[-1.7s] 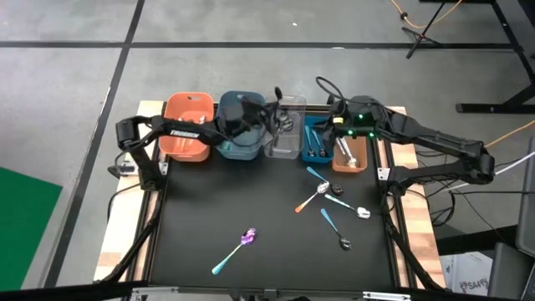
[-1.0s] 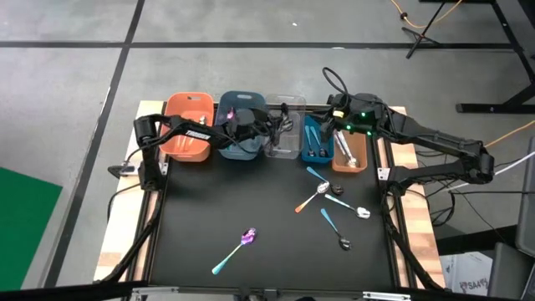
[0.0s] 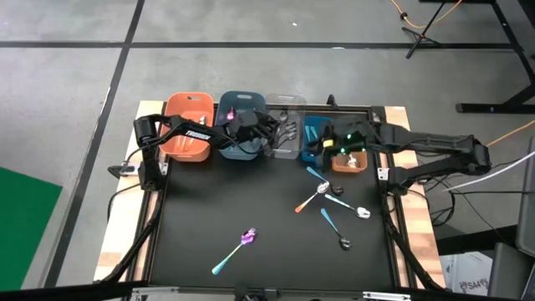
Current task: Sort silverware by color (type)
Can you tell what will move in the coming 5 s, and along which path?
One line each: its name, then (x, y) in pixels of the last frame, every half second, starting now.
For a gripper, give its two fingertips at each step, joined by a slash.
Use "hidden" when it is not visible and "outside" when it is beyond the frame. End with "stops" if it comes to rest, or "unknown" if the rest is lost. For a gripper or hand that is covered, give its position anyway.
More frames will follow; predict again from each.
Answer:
orange-handled spoon: (313, 196) (313, 196) (313, 196) (313, 195) (312, 194) (310, 192) (294, 181) (278, 170) (264, 160) (260, 158) (257, 156)
robot's left gripper: (278, 121)/(280, 124) (280, 107)/(282, 110) (278, 122)/(280, 126) (281, 138)/(283, 141) (281, 138)/(283, 142) (283, 145)/(284, 149) (271, 146)/(271, 149) (251, 156)/(252, 159) (250, 166)/(252, 168) stops
robot's right gripper: (305, 147)/(306, 144) (312, 178)/(312, 174) (314, 190)/(314, 186) (314, 197)/(314, 193) (315, 196)/(314, 193) (314, 195)/(314, 194) (313, 194)/(313, 194) (290, 171)/(290, 171) (266, 154)/(266, 154) (259, 151)/(259, 151) (257, 150)/(257, 150)

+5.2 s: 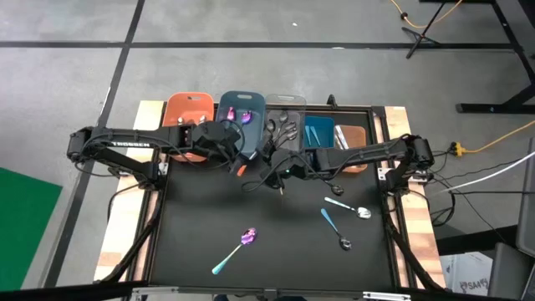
orange-handled spoon: (255, 156) (254, 153) (247, 138) (217, 121) (198, 126) (195, 130) (194, 133) (191, 136) (188, 138) stops
robot's left gripper: (251, 161)/(252, 162) (251, 161)/(251, 161) (248, 149)/(248, 149) (219, 120)/(219, 120) (190, 132)/(190, 132) (186, 140)/(187, 140) (186, 140)/(187, 140) (184, 139)/(189, 141) (188, 128)/(194, 129) (203, 109)/(208, 110) (227, 113)/(231, 116)
robot's right gripper: (257, 150)/(257, 150) (257, 150)/(257, 150) (260, 150)/(258, 147) (285, 153)/(284, 149) (295, 155)/(295, 150) (292, 163)/(291, 158) (300, 165)/(300, 160) (310, 170)/(310, 165) (330, 182)/(331, 177) (336, 204)/(337, 201) (340, 206)/(341, 202)

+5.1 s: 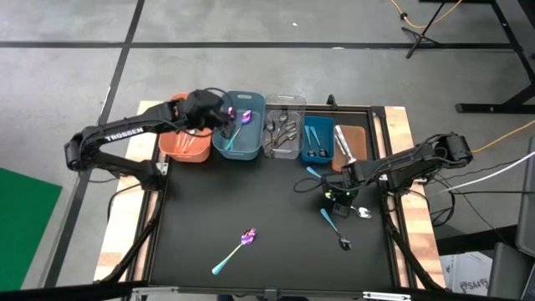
white-handled spoon: (349, 207) (349, 206) (347, 187) (344, 168) (351, 145) (357, 134) (353, 138) (345, 146) stops
robot's left gripper: (230, 115)/(234, 118) (242, 148)/(245, 152) (240, 176)/(243, 181) (243, 183)/(245, 188) stops
robot's right gripper: (340, 205)/(341, 202) (340, 202)/(340, 201) (330, 195)/(330, 195) (330, 170)/(330, 170) (343, 138)/(343, 138) (351, 123)/(351, 123) (342, 134)/(342, 133) (339, 141)/(340, 141) (340, 144)/(340, 144) stops

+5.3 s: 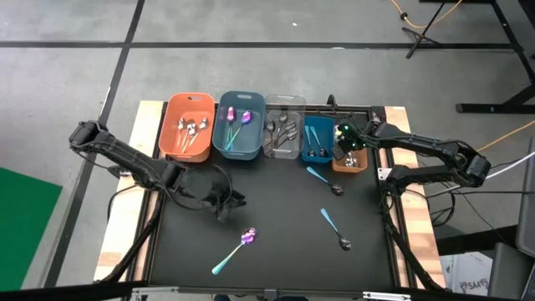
iridescent purple spoon with teal handle: (235, 250) (235, 250) (235, 250) (235, 250) (235, 250) (244, 211) (253, 173) (256, 141) (250, 119) (247, 119) (245, 125)
robot's left gripper: (245, 197)/(246, 202) (245, 235)/(248, 240) (229, 254)/(234, 257) (234, 243)/(239, 247) (234, 244)/(238, 248) (238, 241)/(238, 241) (253, 209)/(253, 209) (257, 113)/(257, 114) (250, 107)/(251, 107) (247, 121)/(248, 121) (246, 122)/(247, 123)
robot's right gripper: (339, 145)/(343, 142) (339, 145)/(343, 142) (338, 144)/(343, 141) (338, 144)/(343, 141) (338, 144)/(343, 141) (338, 144)/(343, 141) (338, 144)/(343, 141) (337, 139)/(341, 136) (324, 133)/(327, 130) (314, 156)/(317, 151) (309, 166)/(312, 161)

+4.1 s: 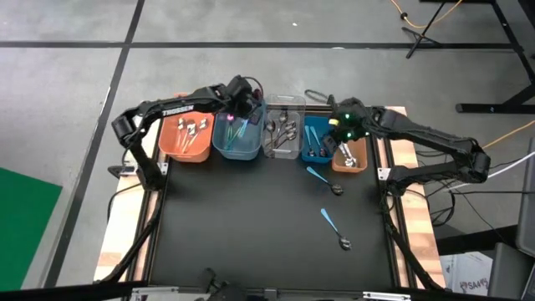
iridescent purple spoon with teal handle: (249, 115) (247, 120) (244, 126) (245, 129) stops
robot's left gripper: (251, 111)/(251, 111) (247, 122)/(247, 122) (246, 122)/(247, 123) (245, 121)/(248, 124) (245, 117)/(249, 119) (247, 110)/(250, 113) (253, 127)/(255, 132) (248, 141)/(250, 146) (221, 141)/(222, 147) (213, 159)/(213, 165) (213, 170)/(212, 176)
robot's right gripper: (321, 138)/(324, 134) (314, 159)/(317, 155) (309, 168)/(311, 163) (310, 170)/(312, 164) (316, 173)/(319, 168) (321, 182)/(323, 177) (325, 187)/(327, 182) (325, 185)/(327, 181) (321, 186)/(324, 181) (325, 186)/(327, 181) (326, 186)/(329, 181)

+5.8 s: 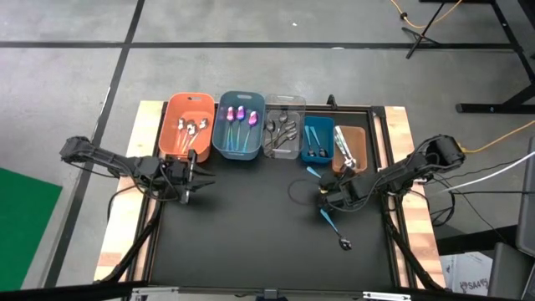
blue-handled dark spoon: (325, 181) (324, 183) (321, 185) (321, 192) (317, 196) (320, 160) (326, 133) (323, 135) (316, 137) stops
robot's left gripper: (216, 176)/(215, 181) (216, 176)/(215, 182) (216, 176)/(215, 182) (216, 176)/(215, 182) (216, 176)/(215, 182) (216, 173)/(216, 178) (216, 164)/(217, 170) (209, 159)/(209, 165) stops
robot's right gripper: (324, 188)/(327, 183) (323, 192)/(325, 187) (324, 191)/(324, 191) (323, 192)/(323, 192) (318, 200)/(318, 200) (322, 163)/(322, 163) (327, 138)/(327, 138) (324, 138)/(324, 138) (316, 140)/(316, 140) stops

